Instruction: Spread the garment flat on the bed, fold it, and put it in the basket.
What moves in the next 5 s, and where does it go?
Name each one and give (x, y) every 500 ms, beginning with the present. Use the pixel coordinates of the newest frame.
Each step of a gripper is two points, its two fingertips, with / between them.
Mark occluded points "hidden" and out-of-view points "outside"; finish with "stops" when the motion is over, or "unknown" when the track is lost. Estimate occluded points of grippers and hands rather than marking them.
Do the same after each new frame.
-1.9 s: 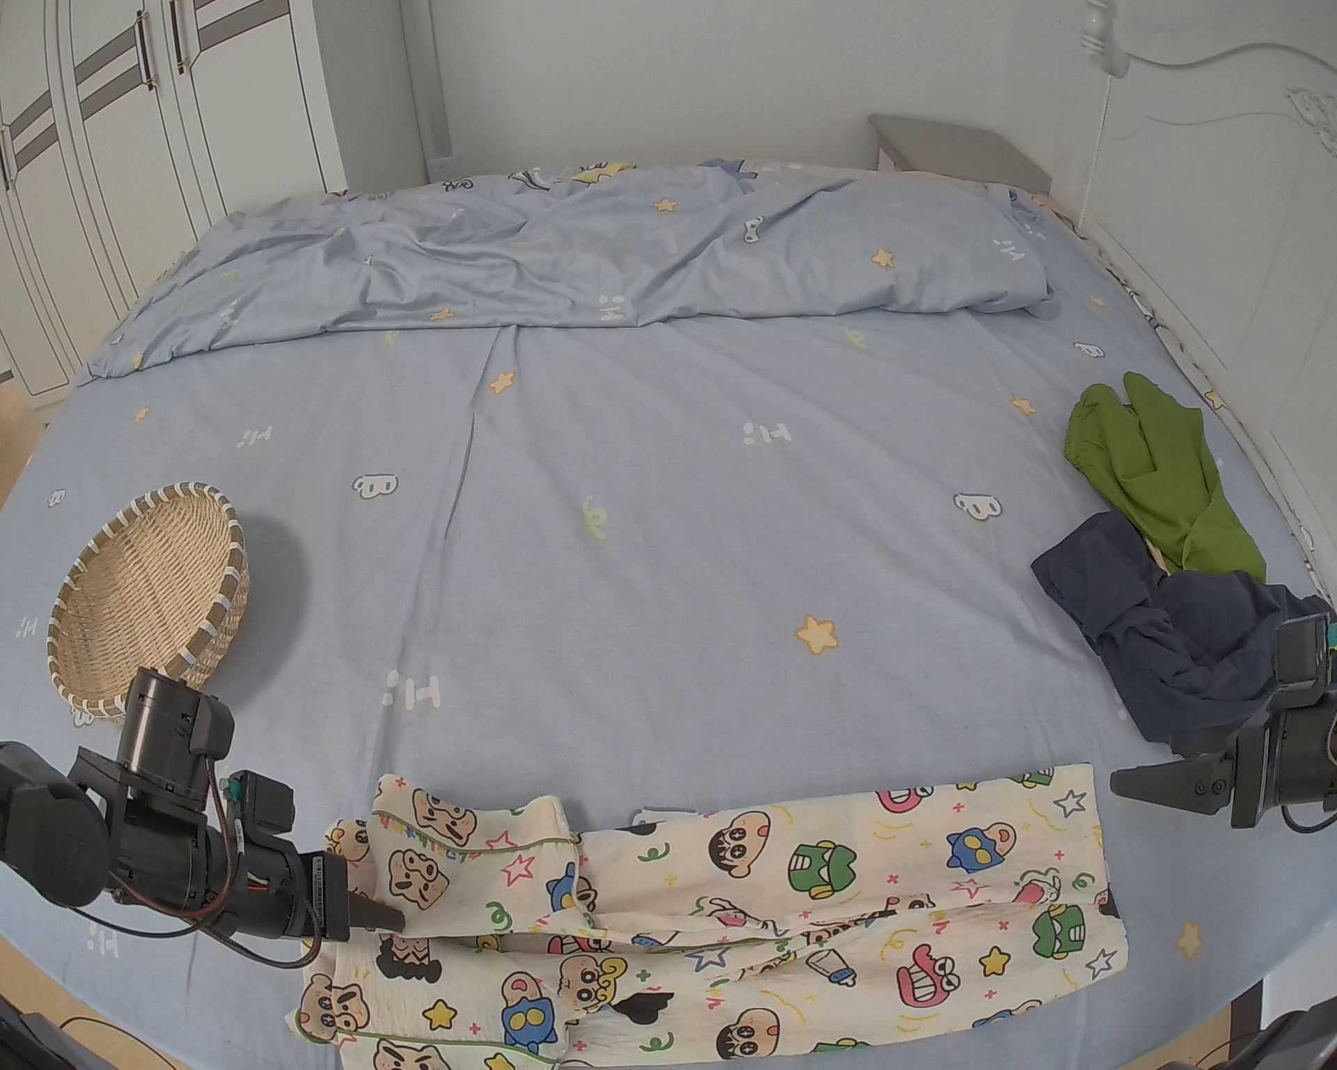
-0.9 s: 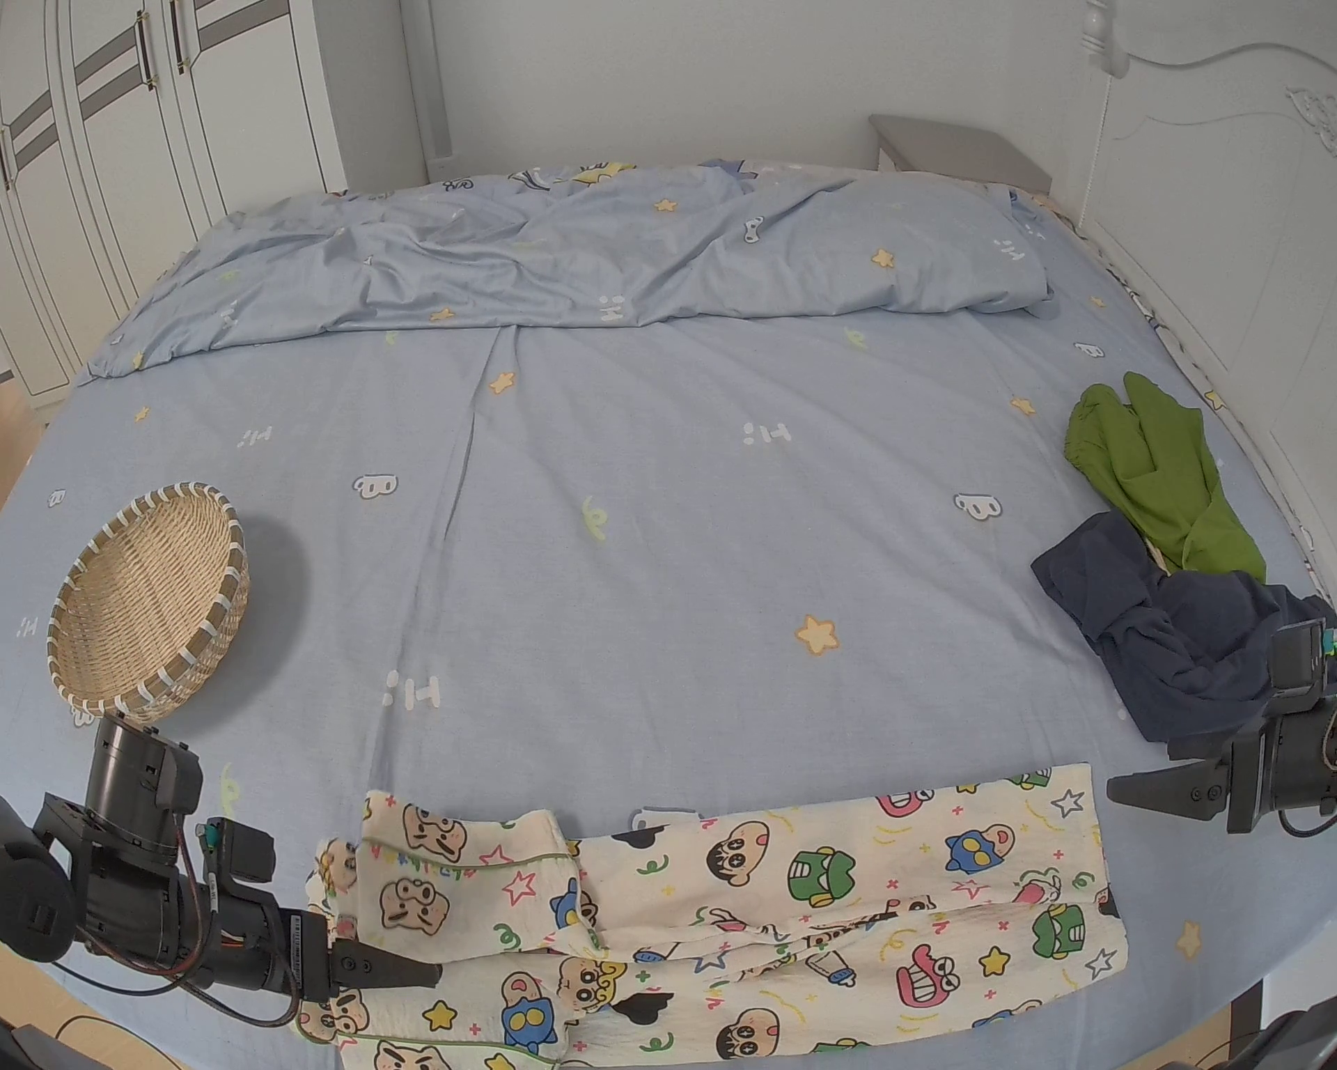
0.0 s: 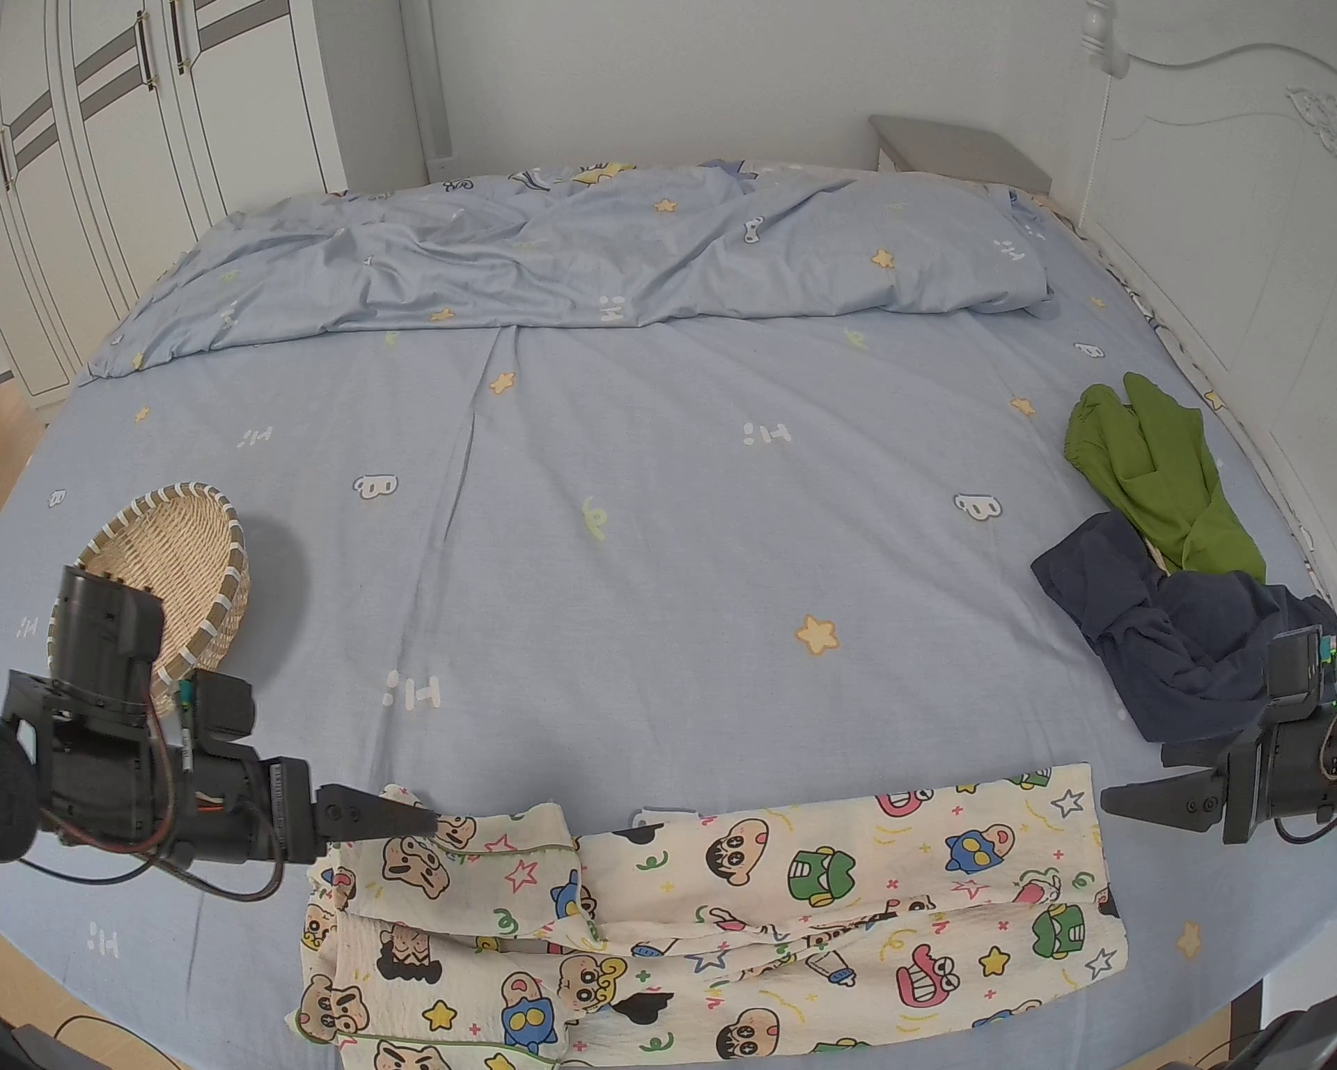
robot's left gripper: (339, 819)/(423, 816) (387, 880)/(472, 872) (387, 907)/(472, 901) (359, 898)/(444, 904) (344, 818)/(424, 813) (357, 784)/(428, 769) (360, 788)/(429, 775) (359, 789)/(427, 777) (364, 794)/(433, 784) (370, 804)/(440, 797) (371, 805)/(441, 799)
robot's right gripper: (1099, 803)/(1157, 756) (1098, 807)/(1156, 759) (1100, 804)/(1158, 758) (1120, 781)/(1178, 743) (1155, 744)/(1201, 742) (1112, 798)/(1146, 820) (1063, 830)/(1099, 840) (1045, 877)/(1081, 886) (1039, 870)/(1066, 885) (1035, 859)/(1056, 877) (1046, 874)/(1048, 875)

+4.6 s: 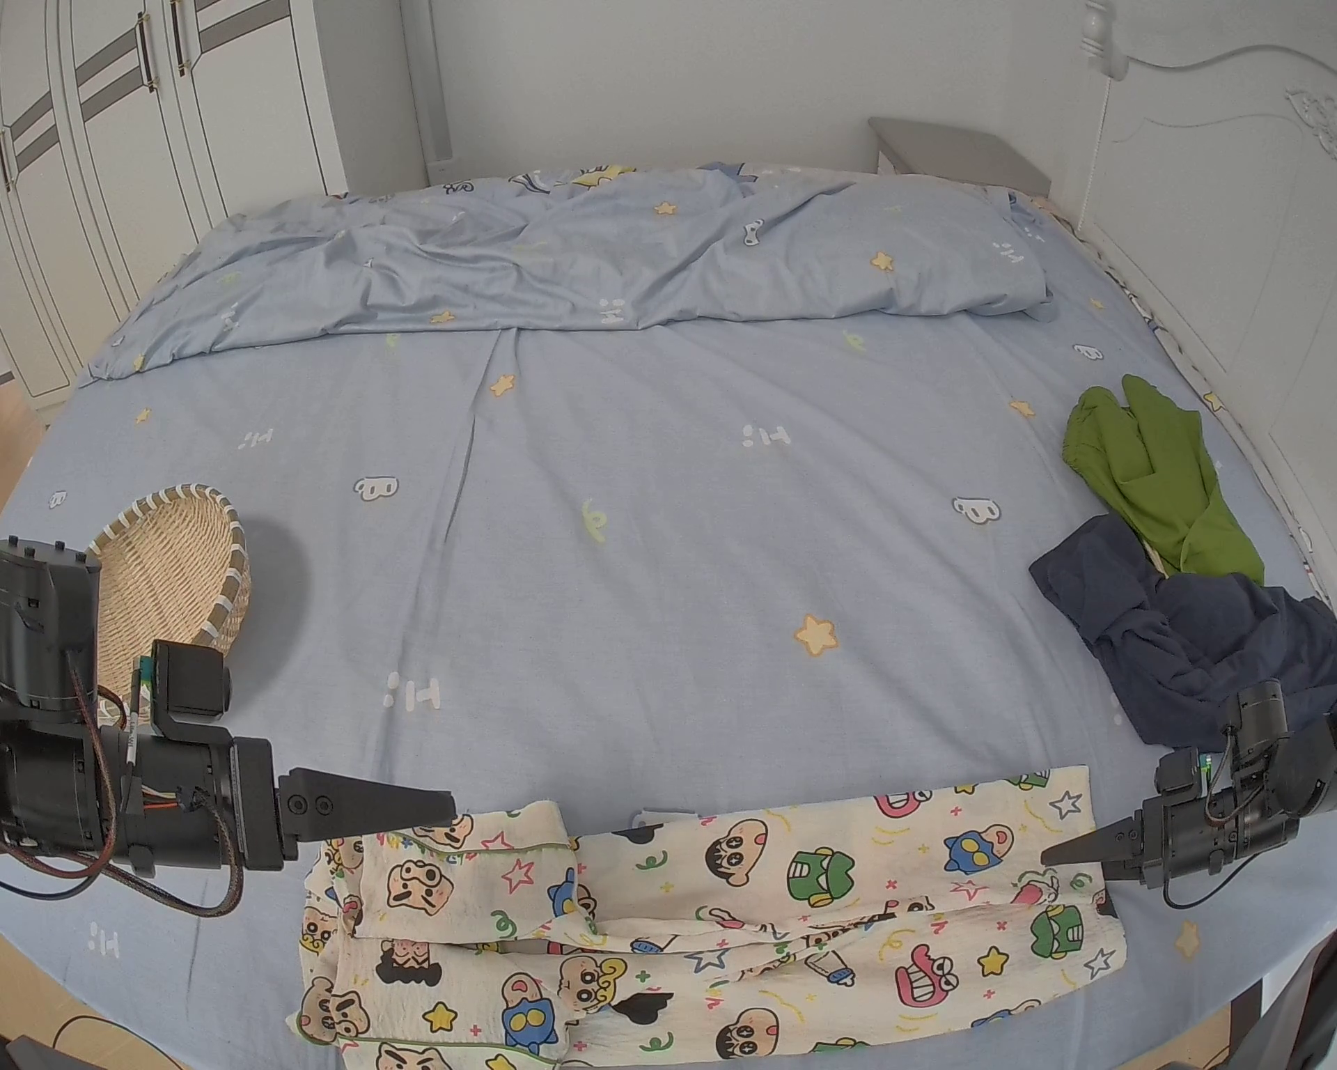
cream cartoon-print garment: (706, 932) (708, 934) (708, 936) (709, 929) (704, 926) (706, 926) (745, 927) (775, 928) (738, 936) (706, 944) (699, 947)
round wicker basket: (148, 604) (148, 604) (148, 604) (148, 604) (148, 604) (156, 605) (197, 609) (232, 615) stops
robot's left gripper: (371, 804)/(441, 798) (371, 802)/(441, 795) (374, 789)/(443, 769) (378, 770)/(443, 734) (377, 779)/(447, 761) (377, 784)/(448, 768) (390, 801)/(462, 791) (396, 806)/(470, 806) (395, 802)/(467, 803) (395, 804)/(468, 807) (390, 792)/(459, 792)
robot's right gripper: (1036, 861)/(1055, 877) (1046, 874)/(1048, 876) (1048, 888)/(1051, 889) (1043, 848)/(1050, 847) (1002, 809)/(1010, 806) (985, 824)/(994, 820) (986, 828)/(994, 825) (973, 843)/(982, 842) (806, 882)/(818, 883) (655, 920)/(670, 921) (580, 927)/(595, 929)

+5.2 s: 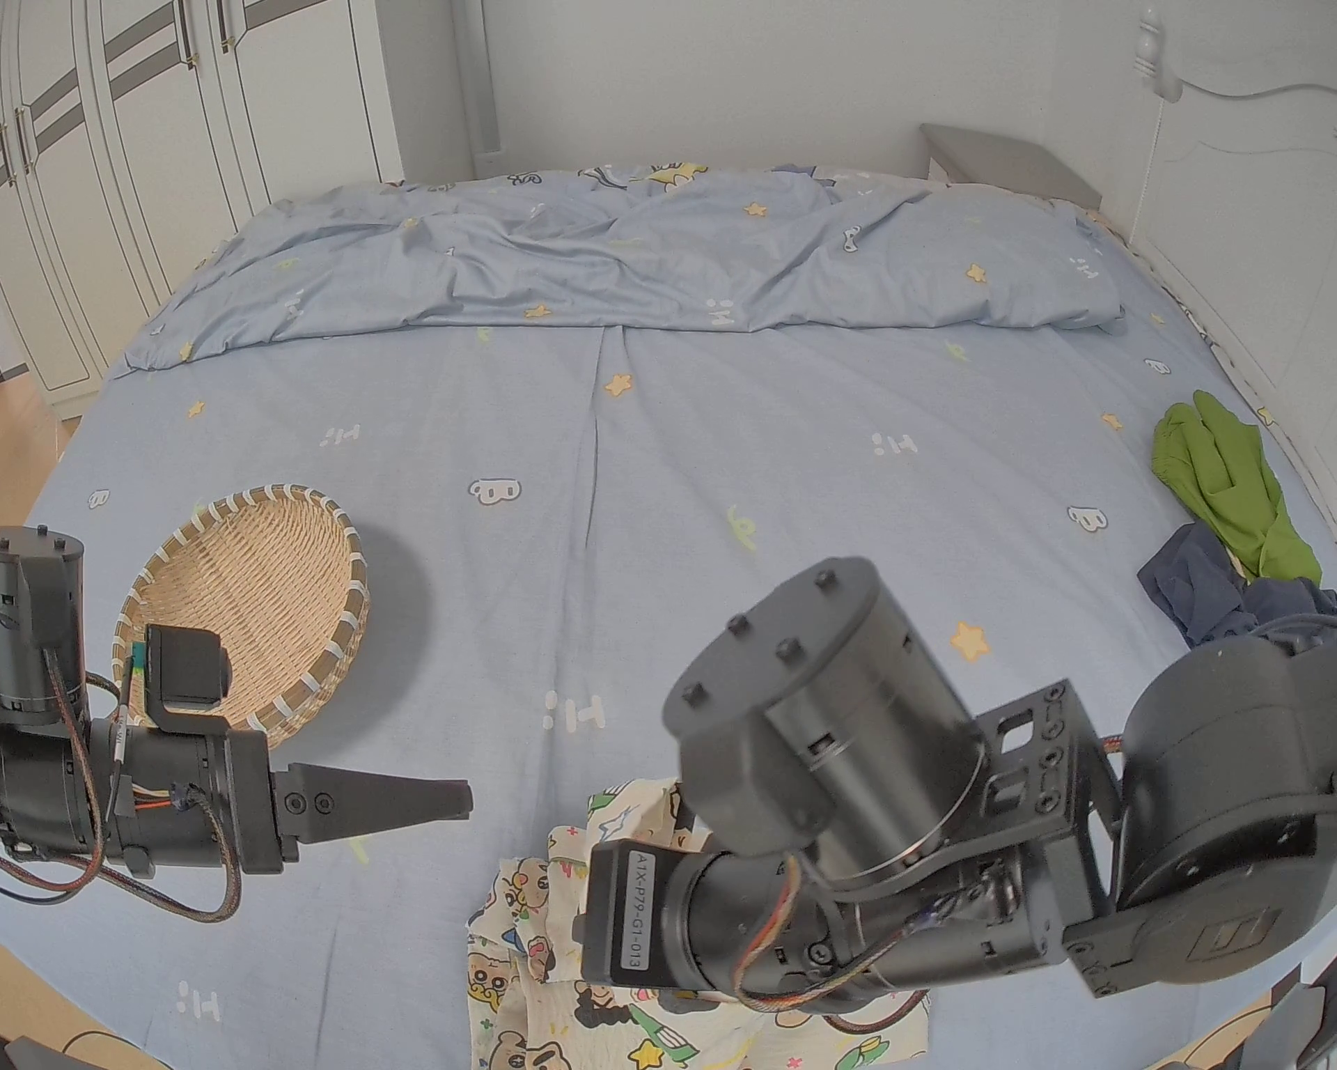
robot's left gripper: (388, 788)/(457, 789) (388, 789)/(457, 790) (386, 785)/(455, 786) (394, 821)/(463, 829) (423, 946)/(471, 958) (414, 980)/(463, 997) (441, 978)/(492, 987) (489, 989)/(544, 999) (516, 996)/(571, 987) (541, 970)/(598, 967) (551, 966)/(627, 954)
robot's right gripper: (571, 927)/(586, 929) (574, 945)/(589, 947) (473, 940)/(641, 956) (566, 880)/(725, 901) (1006, 700)/(1038, 746) (1104, 700)/(1106, 740) (1125, 705)/(1118, 741) (1124, 715)/(1115, 748) stops

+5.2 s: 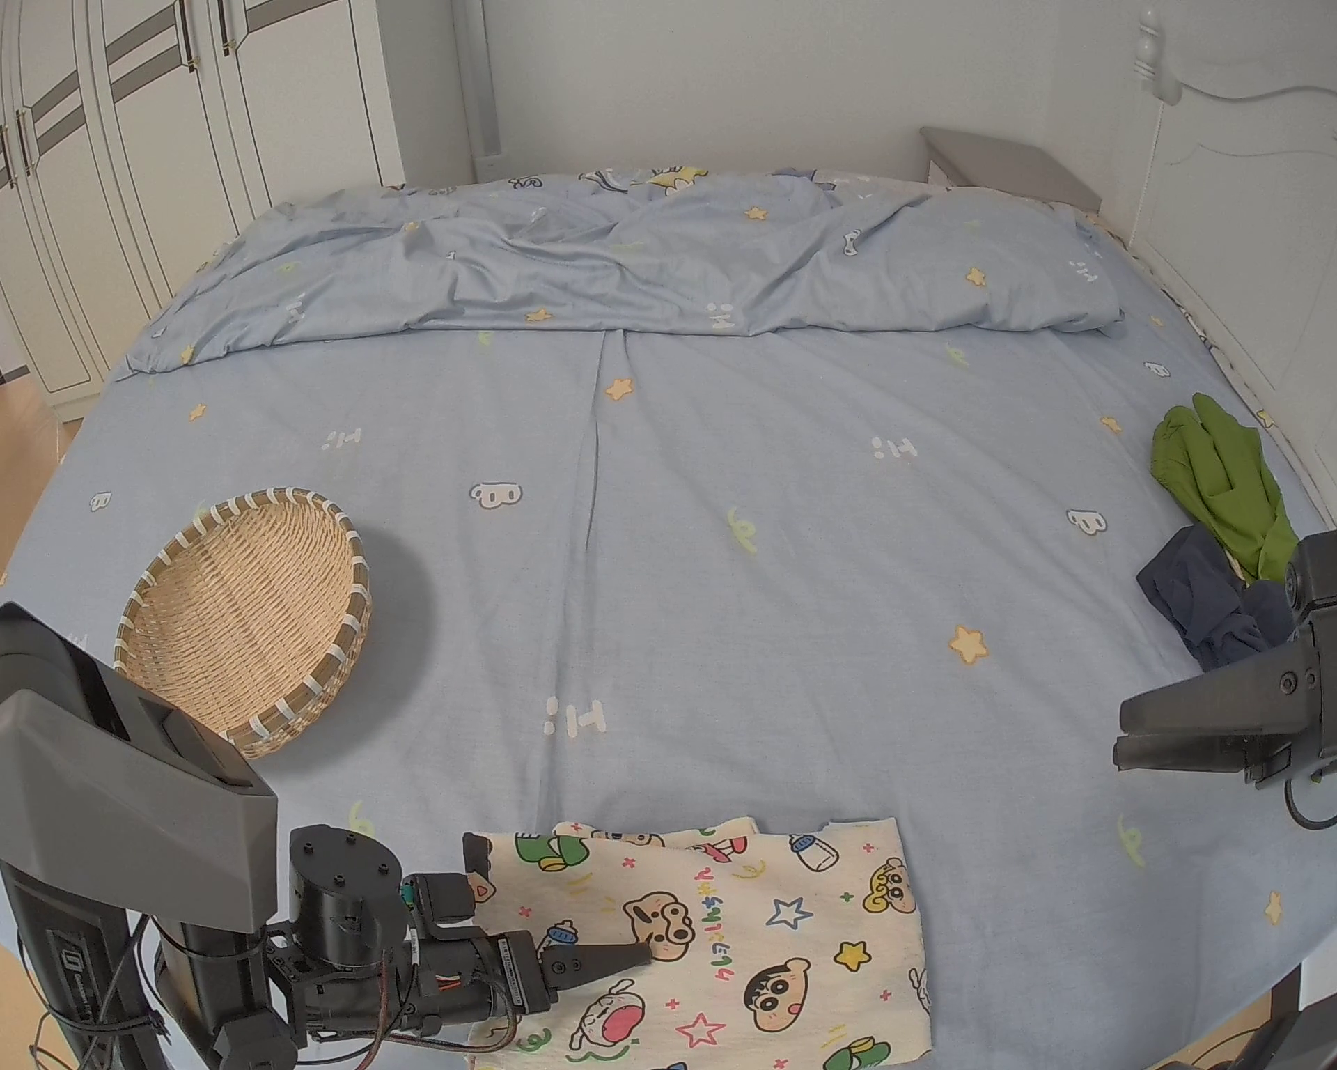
cream cartoon-print garment: (698, 955) (691, 957) (681, 953) (668, 949) (635, 920) (616, 878) (608, 874) (627, 907) (609, 894) (541, 832) (489, 704)
round wicker basket: (240, 621) (240, 621) (240, 621) (240, 621) (240, 621) (240, 621) (234, 621) (295, 627) (360, 632) (366, 639) (368, 642)
robot's left gripper: (558, 976)/(633, 966) (586, 985)/(594, 984) (569, 970)/(576, 968) (558, 965)/(567, 962) (546, 904)/(554, 901) (546, 842)/(553, 838) (537, 838)/(544, 834) (557, 879)/(565, 876) (561, 879)/(569, 877) (517, 871)/(524, 872) (504, 696)/(509, 696)
robot's right gripper: (1121, 725)/(1113, 755) (1121, 727)/(1112, 757) (1121, 725)/(1112, 755) (1121, 726)/(1112, 757) (1114, 718)/(1109, 753) (1082, 719)/(1093, 757) (1075, 718)/(1089, 757) stops

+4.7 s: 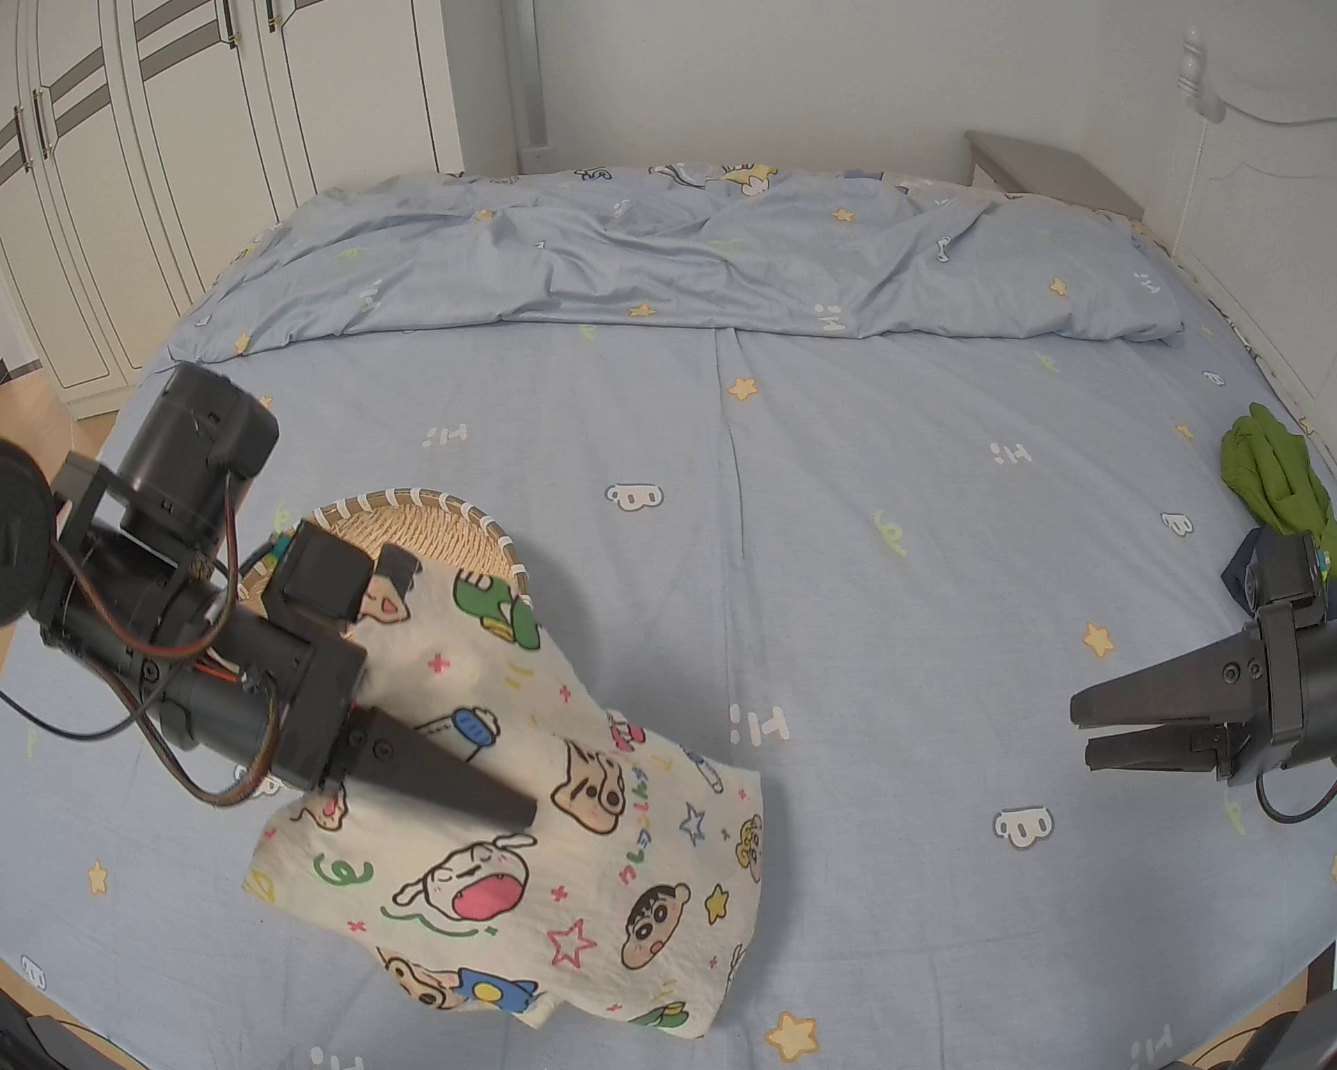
cream cartoon-print garment: (514, 807) (472, 635) (376, 491) (355, 525) (368, 591) (363, 613) (358, 618) stops
robot's left gripper: (517, 803)/(524, 803) (468, 590)/(472, 589) (347, 411)/(350, 409) (313, 465)/(317, 463) (312, 563)/(317, 561) (318, 583)/(328, 579) (253, 605)/(315, 589) (146, 572)/(226, 564) (74, 541)/(158, 516) outside/(6, 803) (84, 942)/(181, 1003)
robot's right gripper: (1071, 717)/(1084, 756) (1075, 698)/(1088, 739) (1076, 674)/(1081, 707) (1077, 687)/(1083, 717) (1079, 685)/(1084, 715) (1078, 686)/(1084, 716) (1079, 686)/(1084, 716) (1094, 699)/(1092, 720) (1216, 844)/(1194, 778) (1234, 1029)/(1239, 921) (1196, 1061)/(1233, 966)

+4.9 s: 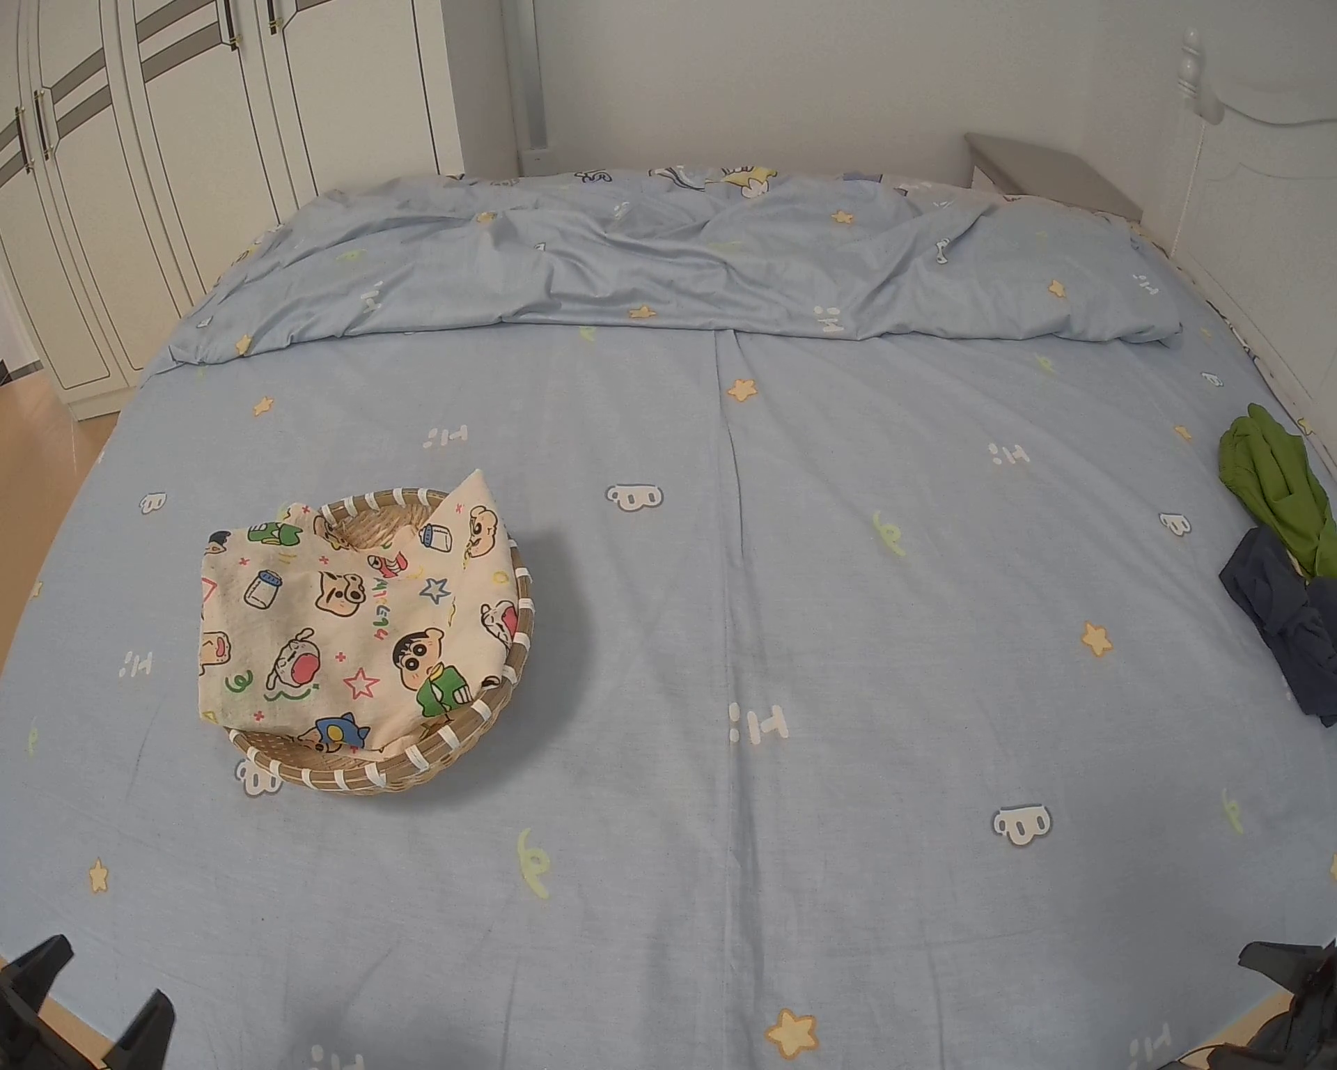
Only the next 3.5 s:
robot's left gripper: (60, 929)/(153, 986) (98, 949)/(199, 1023) outside/(77, 910) (13, 888)/(92, 903) (47, 895)/(144, 941) (59, 896)/(162, 956) stops
robot's right gripper: (1206, 1052)/(1238, 953) (1209, 1042)/(1251, 953) (1258, 921)/(1317, 885) (1299, 861)/outside (1290, 866)/outside (1304, 854)/outside (1269, 886)/(1334, 853) (1258, 896)/(1328, 849)

